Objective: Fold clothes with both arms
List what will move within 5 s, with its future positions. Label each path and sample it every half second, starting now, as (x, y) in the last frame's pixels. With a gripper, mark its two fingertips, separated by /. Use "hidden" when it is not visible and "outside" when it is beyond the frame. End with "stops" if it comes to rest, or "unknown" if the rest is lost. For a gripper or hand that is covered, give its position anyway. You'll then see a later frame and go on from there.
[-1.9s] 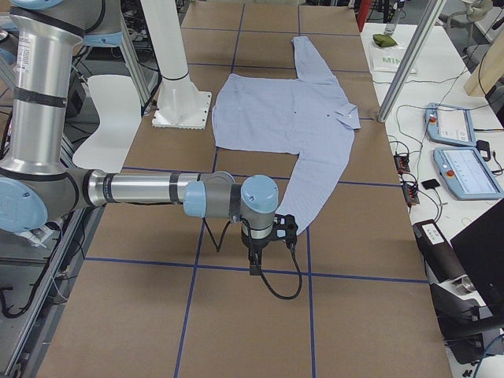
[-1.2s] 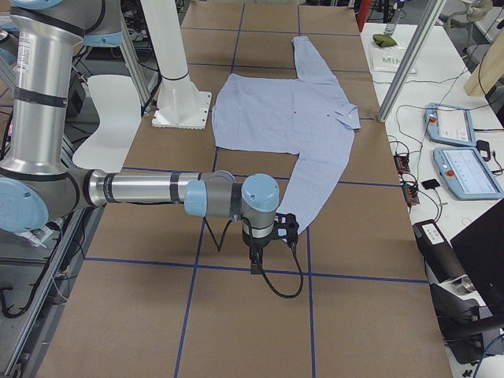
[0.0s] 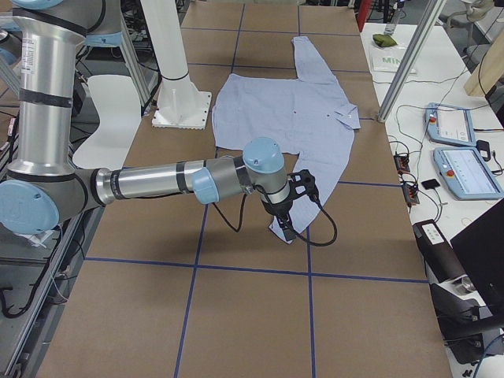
robot's right gripper: (281, 212)/(290, 237) (286, 204)/(290, 229) (288, 206)/(287, 230) (281, 205)/(278, 227) (277, 214)/(274, 234) (278, 220)/(276, 233) (278, 220)/(276, 233) (277, 221)/(275, 232) (276, 223)/(275, 229) (278, 219)/(278, 219) (297, 175)/(297, 175)

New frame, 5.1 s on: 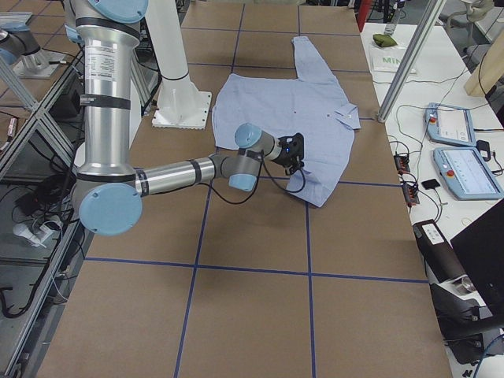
light blue shirt: (291, 120) (289, 116) (287, 113) stops
robot's left gripper: outside outside outside outside outside outside outside outside outside/(286, 3) (295, 7)/(291, 13) (298, 24)/(295, 29)
robot's right gripper: (303, 163)/(303, 164) (318, 100)/(318, 100) (313, 76)/(314, 76) (307, 75)/(307, 75) (306, 74)/(306, 74) (306, 69)/(306, 69) (306, 67)/(305, 74) (317, 79)/(317, 89) (322, 101)/(327, 115) (318, 138)/(330, 155) (315, 153)/(327, 171)

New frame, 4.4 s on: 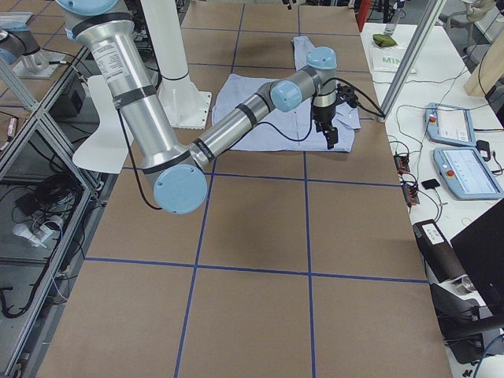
robot's left gripper: (294, 5)/(290, 11) (298, 22)/(295, 27) (296, 31)/(294, 35) (296, 36)/(294, 40) (299, 39)/(297, 43) (297, 41)/(296, 42) (294, 41)/(294, 41) (297, 41)/(297, 41) (310, 46)/(310, 46) (311, 74)/(311, 74) (307, 94)/(307, 94)
robot's right gripper: (319, 131)/(330, 147) (315, 152)/(327, 170) stops

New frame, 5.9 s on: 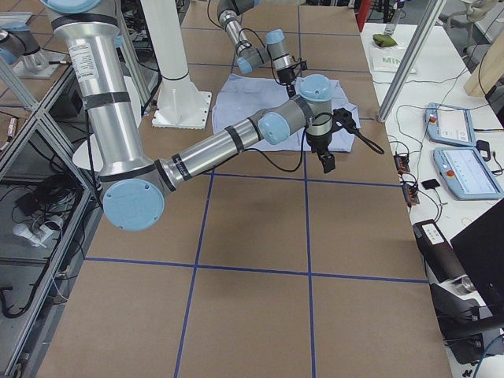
robot's left gripper: (297, 110)/(297, 110) (291, 114)/(290, 115) (288, 105)/(285, 110) (278, 77)/(271, 83) (267, 62)/(261, 67) (247, 66)/(243, 72) (236, 71)/(234, 77) (233, 76)/(233, 79) stops
robot's right gripper: (315, 153)/(327, 171) (315, 153)/(327, 171) (311, 142)/(320, 161) (283, 119)/(285, 136) (248, 117)/(246, 133) (237, 119)/(234, 135) (236, 119)/(233, 135) (236, 119)/(233, 135) (236, 120)/(233, 135) (232, 123)/(228, 138) (229, 129)/(226, 140)

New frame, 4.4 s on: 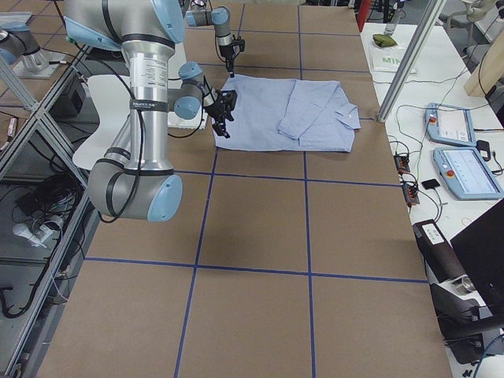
light blue shirt: (283, 115) (283, 115) (283, 115) (283, 115) (283, 115) (283, 115) (283, 115) (283, 115) (283, 115) (282, 111) (280, 105)
robot's left gripper: (233, 78)/(233, 78) (233, 77)/(233, 78) (233, 77)/(232, 77) (232, 78)/(232, 78) (232, 78)/(232, 78) (232, 77)/(232, 78) (232, 77)/(232, 77) (232, 77)/(232, 77) (232, 77)/(232, 77) (232, 75)/(232, 75) (223, 49)/(223, 49)
robot's right gripper: (233, 122)/(229, 137) (229, 127)/(226, 140) (228, 136)/(226, 144) (226, 138)/(225, 146) (222, 141)/(221, 147) (221, 143)/(220, 148) (220, 142)/(219, 147) (218, 143)/(217, 148) (218, 145)/(217, 147) (223, 138)/(222, 138) (221, 111)/(221, 111)

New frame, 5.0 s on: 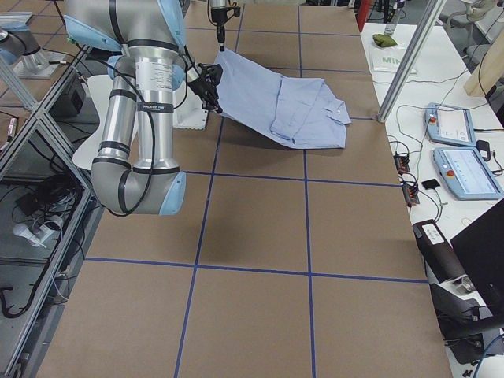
light blue shirt: (280, 105) (278, 104) (283, 108) (289, 111) (293, 112) (296, 112) stops
robot's left gripper: (224, 53)/(223, 53) (229, 34)/(229, 34) (261, 50)/(261, 50) (289, 49)/(289, 49) (306, 51)/(306, 51) (316, 67)/(316, 67) (320, 66)/(320, 66) (320, 66)/(320, 66) (320, 64)/(319, 67) (305, 57)/(300, 66) (282, 65)/(278, 72)
robot's right gripper: (221, 113)/(221, 113) (230, 96)/(230, 96) (261, 96)/(261, 96) (295, 101)/(295, 101) (315, 99)/(315, 99) (326, 121)/(326, 122) (331, 128)/(331, 128) (332, 131)/(332, 132) (332, 127)/(331, 134) (327, 120)/(327, 135) (326, 120)/(326, 135)

